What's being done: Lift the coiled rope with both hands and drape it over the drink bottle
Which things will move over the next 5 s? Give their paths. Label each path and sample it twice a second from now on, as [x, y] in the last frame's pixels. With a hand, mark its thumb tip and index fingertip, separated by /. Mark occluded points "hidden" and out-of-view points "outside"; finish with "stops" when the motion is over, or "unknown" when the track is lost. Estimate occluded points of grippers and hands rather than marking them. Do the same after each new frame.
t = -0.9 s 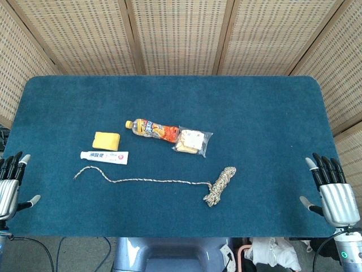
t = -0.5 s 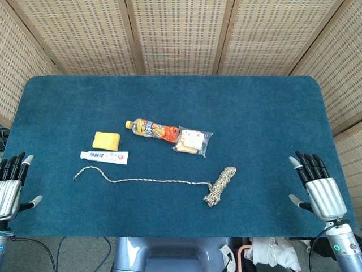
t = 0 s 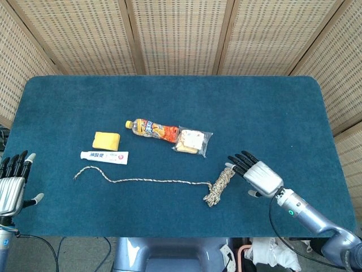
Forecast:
coiled beige rope: [193, 183] [193, 183] [193, 183] [192, 182] [193, 185] [193, 186] [192, 186] [192, 186] [191, 184] [187, 172] [184, 149]
left robot hand: [42, 194]/[34, 154] [44, 193]/[36, 154] [45, 192]/[38, 153] [47, 188]/[44, 150] [77, 179]/[80, 157] [96, 176]/[99, 164] [101, 173]/[103, 166] [102, 171]/[104, 166] [101, 168]/[102, 164] [99, 165]/[100, 162] [105, 168]/[107, 165]
right robot hand: [249, 192]/[226, 164] [236, 192]/[214, 176] [228, 189]/[212, 178] [224, 187]/[212, 178] [225, 191]/[213, 182] [223, 192]/[211, 183] [223, 193]/[211, 184] [223, 192]/[211, 183] [220, 189]/[209, 180] [212, 177]/[204, 164] [205, 153]/[201, 137]

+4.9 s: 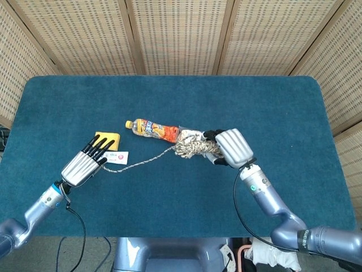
coiled beige rope: [185, 151] [180, 142] [174, 142] [166, 148] [162, 157] [161, 159] [161, 143] [172, 126] [178, 119] [178, 120] [178, 124]
left robot hand: [102, 167]/[104, 164] [118, 173]/[121, 169] [134, 168]/[138, 164] [152, 154]/[156, 148] [164, 127]/[166, 122] [154, 100]/[156, 96] [127, 100]/[128, 97] [112, 116]/[113, 113] [104, 132]/[105, 129] [101, 141]/[103, 122] [94, 148]/[94, 113]
right robot hand: [206, 154]/[203, 138] [199, 146]/[194, 131] [188, 146]/[183, 132] [174, 152]/[170, 139] [169, 163]/[165, 150] [168, 170]/[163, 157] [171, 153]/[169, 137] [182, 136]/[181, 120] [188, 128]/[189, 111] [189, 129]/[189, 112] [189, 132]/[188, 115]

